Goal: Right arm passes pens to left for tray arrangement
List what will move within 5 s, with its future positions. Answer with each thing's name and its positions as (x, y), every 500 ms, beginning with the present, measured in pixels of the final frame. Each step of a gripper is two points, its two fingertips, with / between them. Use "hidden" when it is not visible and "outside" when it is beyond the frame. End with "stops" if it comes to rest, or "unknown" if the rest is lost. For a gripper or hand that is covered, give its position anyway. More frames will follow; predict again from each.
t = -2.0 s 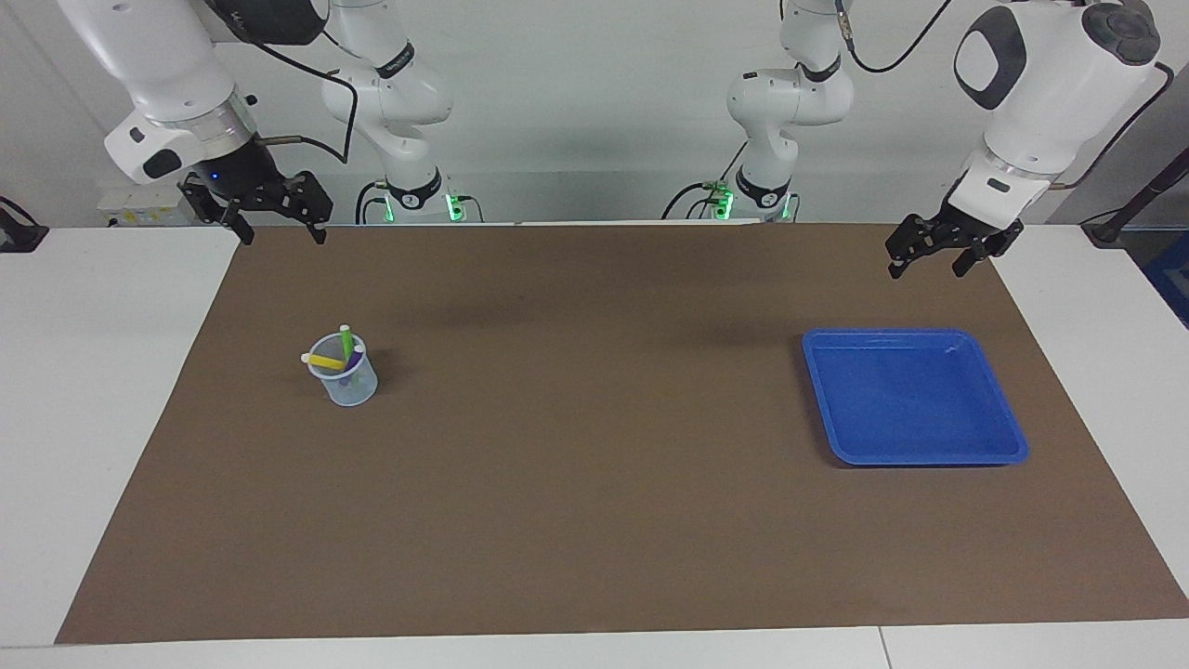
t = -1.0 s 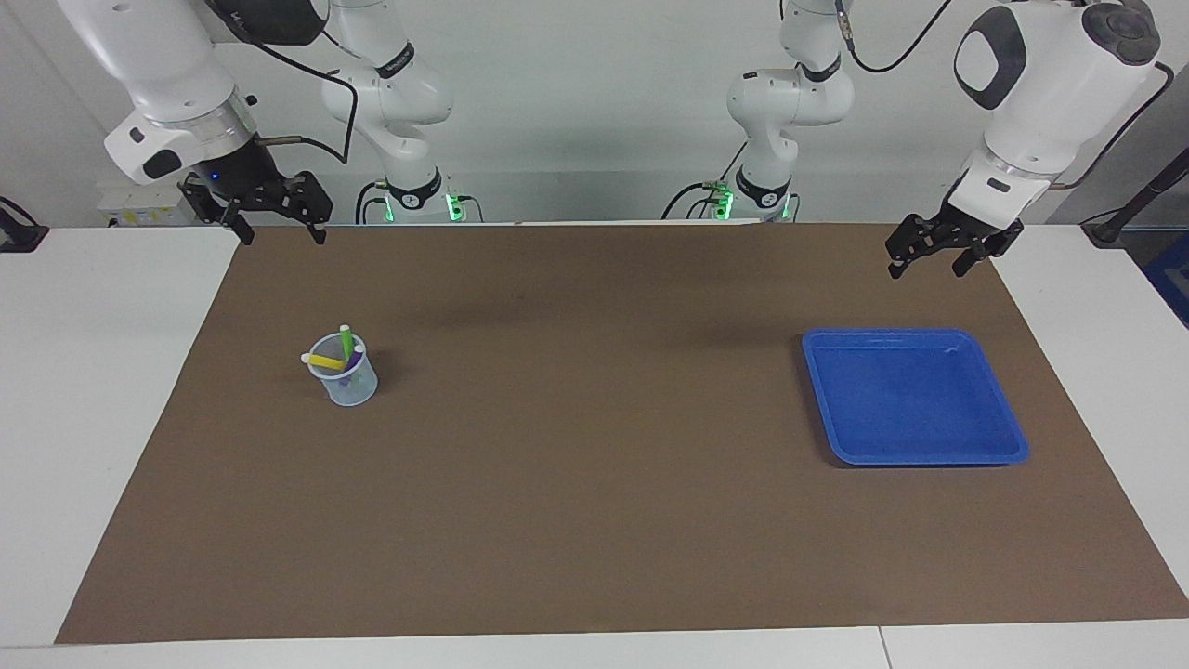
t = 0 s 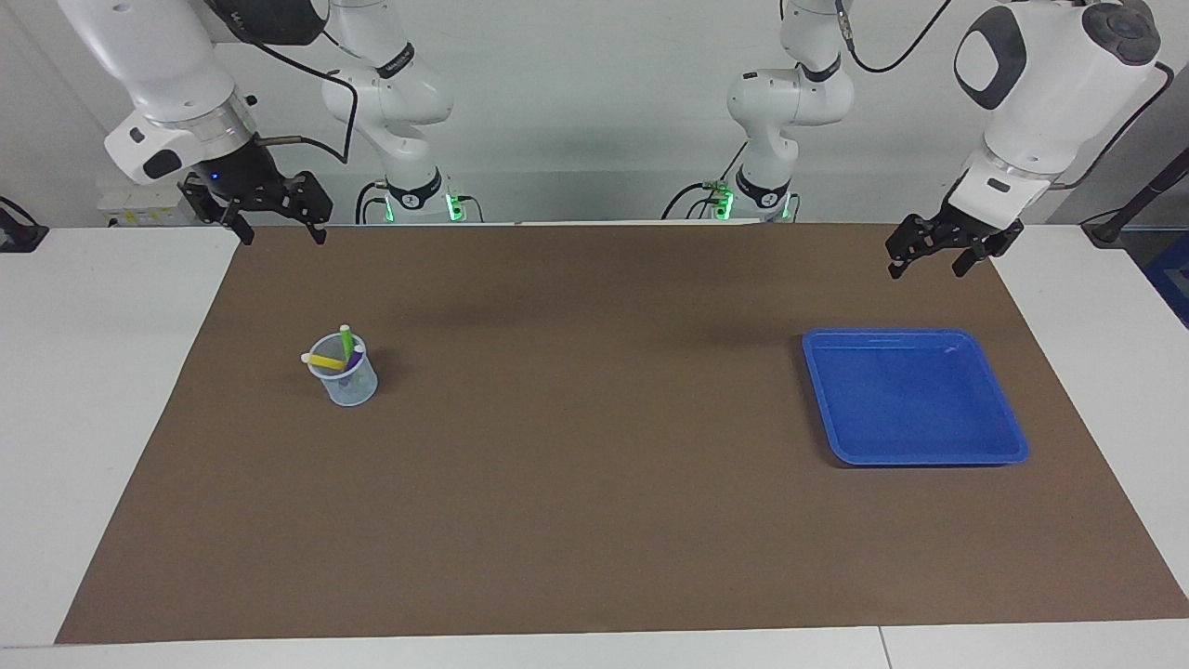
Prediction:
robot's right gripper: (251, 239)/(319, 239) (251, 239)/(319, 239) (251, 239)/(319, 239) (253, 239)/(321, 239) (253, 250)/(320, 250) (261, 273)/(326, 273) (259, 283)/(322, 283) (259, 286)/(322, 286) (246, 286)/(310, 284) (223, 285)/(287, 282) (228, 288)/(291, 285)

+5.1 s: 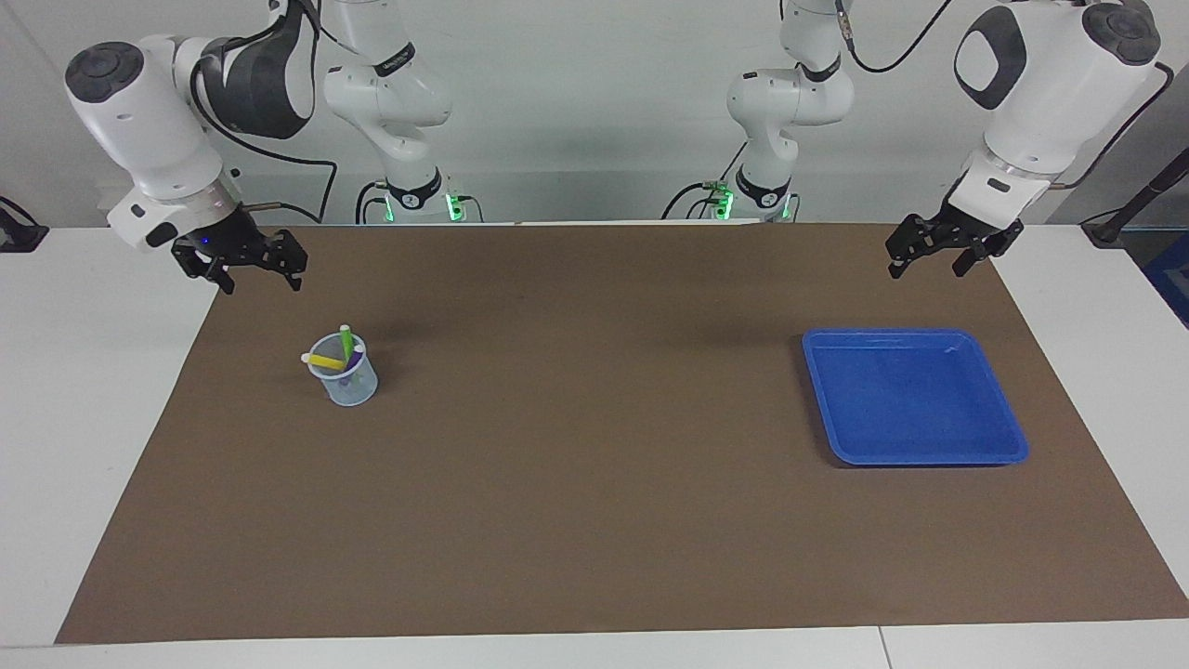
robot's left gripper: (898, 273)/(957, 271) (898, 273)/(957, 271) (898, 273)/(957, 271) (898, 273)/(957, 271) (898, 273)/(957, 271) (896, 273)/(955, 271) (868, 278)/(921, 264) (825, 272)/(868, 247) (770, 242)/(802, 212) (779, 252)/(805, 220) (756, 254)/(779, 225)
robot's right gripper: (231, 289)/(294, 286) (247, 307)/(308, 304) (255, 331)/(314, 328) (270, 351)/(328, 346) (284, 361)/(336, 356) (287, 363)/(338, 358) (297, 364)/(332, 360) (305, 364)/(323, 362) (307, 363)/(319, 361) (309, 351)/(321, 350) (301, 325)/(314, 324)

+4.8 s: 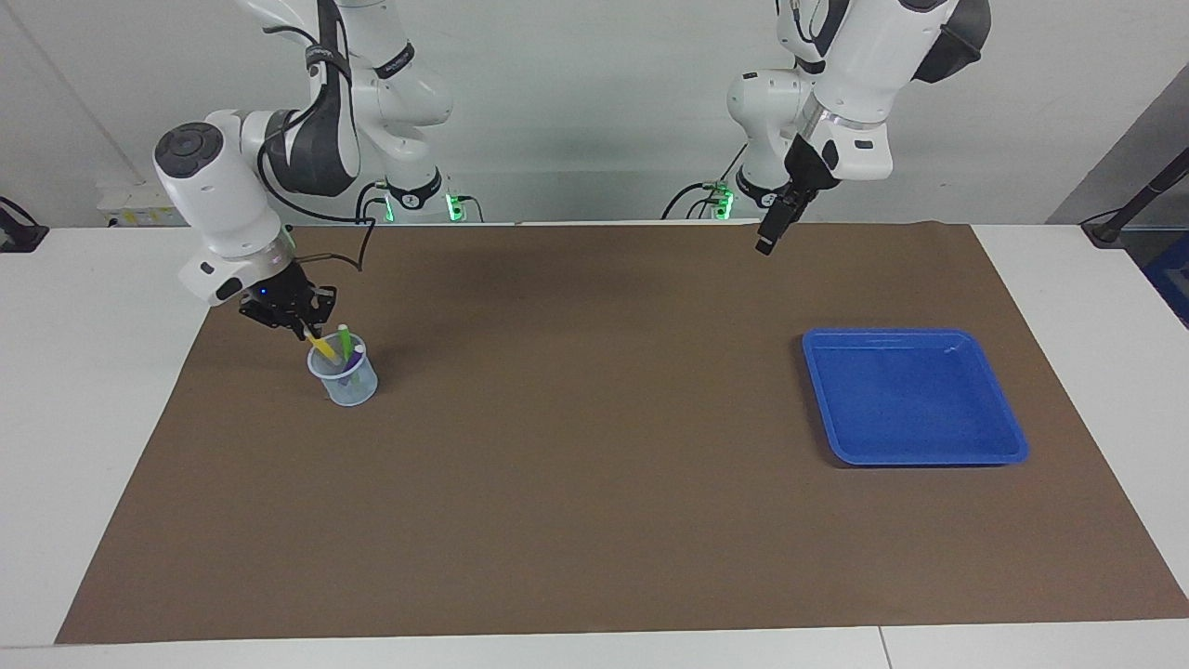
yellow pen: (329, 353) (318, 322) (323, 292) (357, 274) (413, 261) (469, 243) (518, 222) (537, 211) stops
robot's left gripper: (765, 250)/(790, 220) (754, 274)/(765, 242) (755, 295)/(749, 261) (733, 300)/(717, 262) (708, 294)/(686, 255) (645, 271)/(626, 233) (598, 286)/(576, 248) (570, 268)/(549, 228) (601, 266)/(572, 224) (562, 230)/(538, 187) (553, 223)/(532, 185)
robot's right gripper: (304, 336)/(316, 335) (296, 305)/(308, 304) (291, 269)/(304, 268) (335, 254)/(346, 251) (381, 245)/(392, 240) (447, 230)/(456, 223) (496, 213)/(504, 204) stops

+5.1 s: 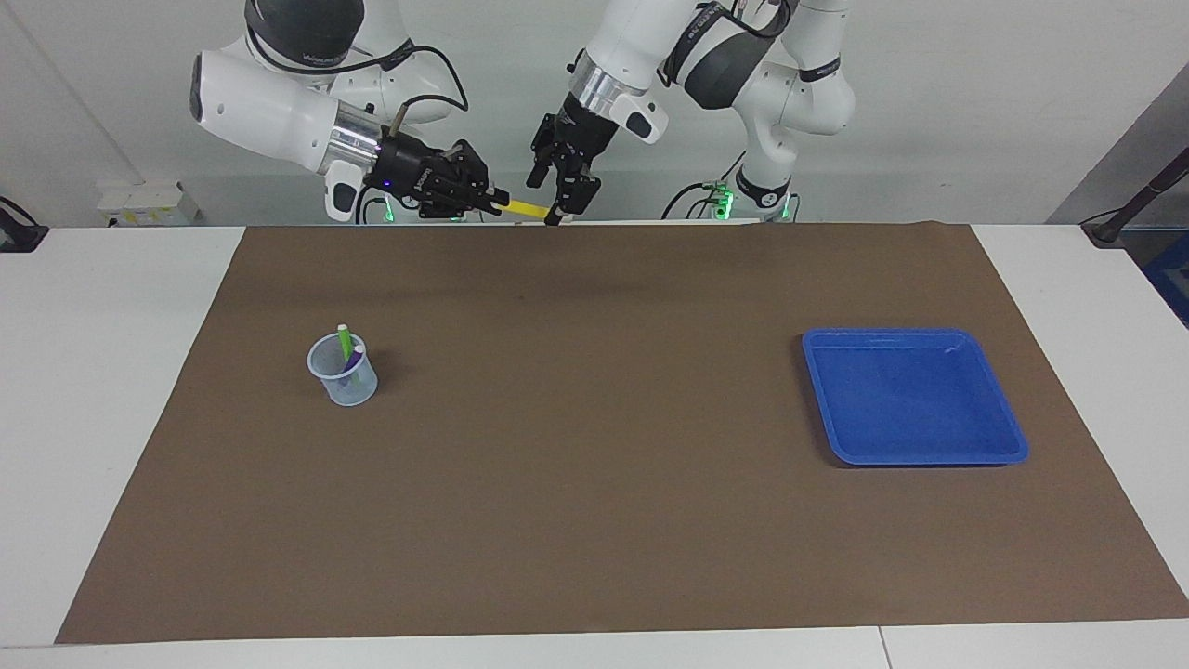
yellow pen: (533, 210) (533, 210) (533, 210) (535, 211) (535, 212) (535, 212) (532, 208) (543, 220) (652, 267) (788, 296) (868, 314)
robot's left gripper: (551, 222)/(531, 186) (547, 229)/(529, 198) (545, 231)/(533, 210) (541, 228)/(534, 216) (537, 224)/(533, 217) (537, 224)/(534, 217) (534, 222)/(531, 215) (537, 226)/(535, 220) (653, 289)/(652, 282) (789, 307)/(792, 300) (872, 320)/(879, 316)
robot's right gripper: (502, 209)/(509, 201) (503, 208)/(509, 201) (503, 208)/(510, 200) (504, 208)/(511, 200) (504, 208)/(511, 200) (504, 207)/(511, 199) (500, 212)/(514, 195) (483, 220)/(514, 181) (444, 246)/(486, 212) (388, 271)/(442, 247) (358, 291)/(416, 273)

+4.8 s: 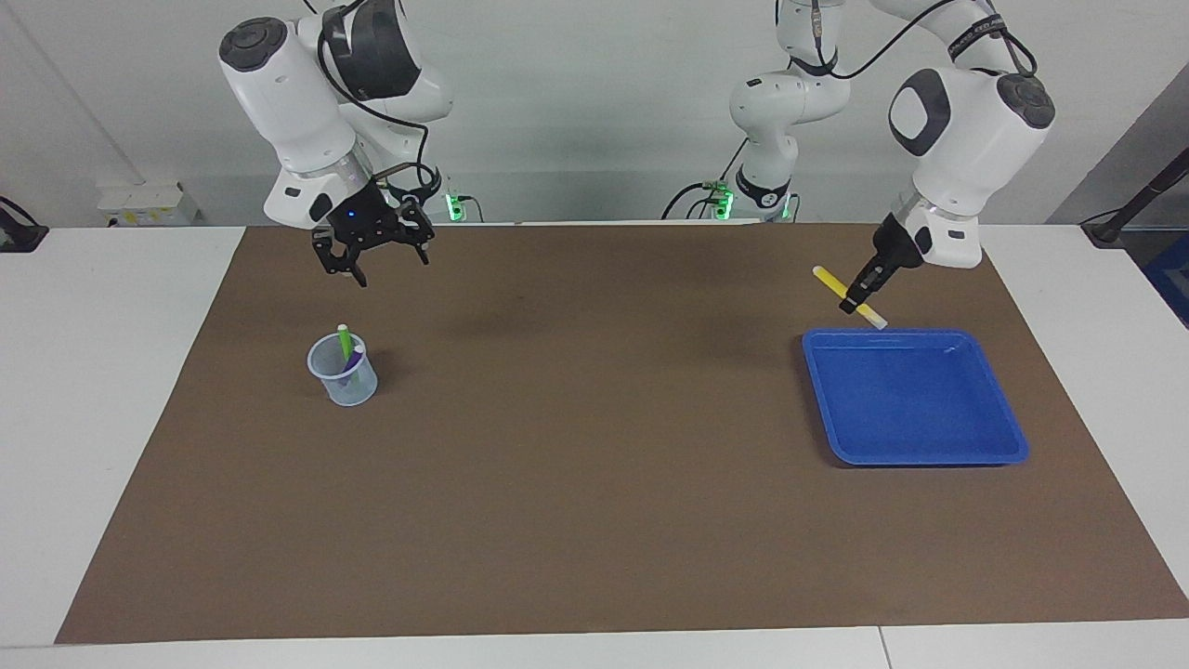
yellow pen: (849, 297) (900, 344) (950, 377) (966, 391) (962, 395) (954, 397) stops
robot's left gripper: (847, 310)/(851, 305) (896, 353)/(904, 350) (949, 386)/(959, 385) (962, 403)/(971, 402) (954, 405)/(963, 404) (947, 404)/(967, 403) (948, 401)/(969, 400) (928, 381)/(953, 376) (867, 331)/(886, 320) (784, 278)/(799, 255) (747, 270)/(760, 239)
robot's right gripper: (367, 282)/(424, 262) (349, 310)/(407, 294) (326, 331)/(384, 318) (325, 356)/(382, 343) (331, 363)/(377, 352) (337, 359)/(380, 350) (343, 360)/(373, 353) (348, 360)/(366, 356) (346, 359)/(359, 356) (342, 357)/(355, 354) (333, 339)/(346, 336)

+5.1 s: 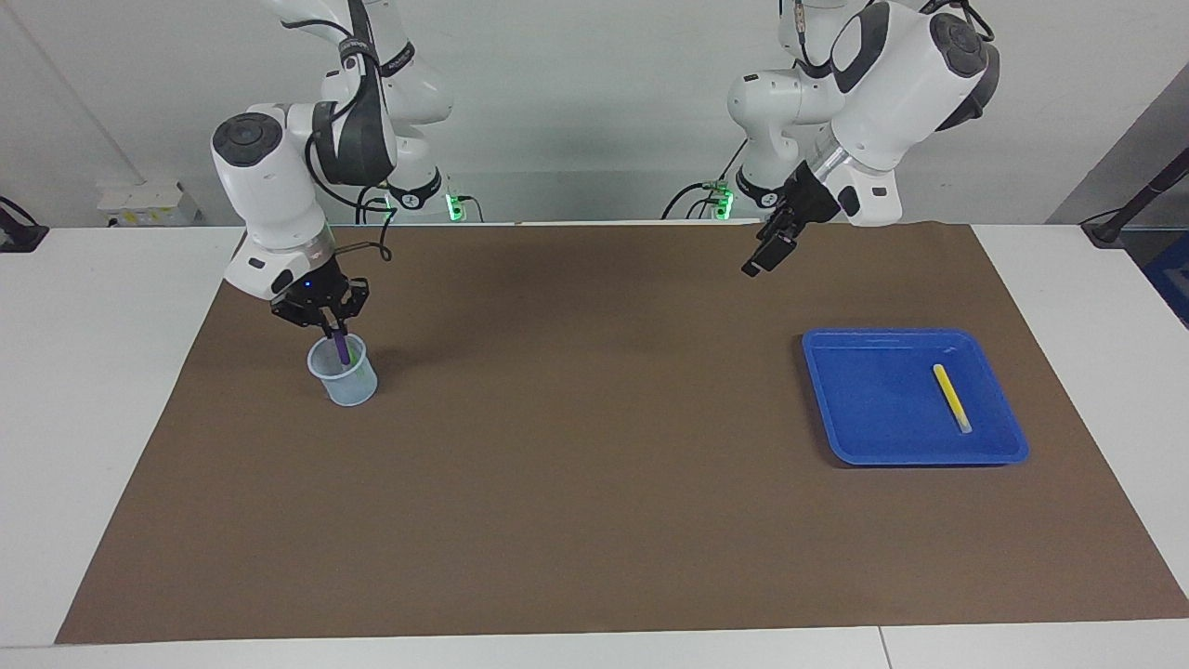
purple pen: (342, 347) (333, 330) (350, 295) (394, 271) (444, 252) (486, 231) (514, 213) (531, 200) stops
robot's left gripper: (750, 272)/(762, 241) (752, 272)/(764, 240) (753, 271)/(766, 234) (751, 271)/(765, 234) (753, 278)/(759, 237) (737, 281)/(723, 236) (657, 248)/(635, 203) (600, 224)/(572, 182) (553, 205)/(532, 169) (542, 213)/(528, 185) (533, 204)/(529, 198)
robot's right gripper: (331, 334)/(343, 332) (320, 315)/(333, 312) (332, 276)/(344, 272) (370, 254)/(380, 248) (413, 236)/(422, 229) (452, 219)/(459, 210) (480, 204)/(486, 195) (499, 192)/(505, 182) stops

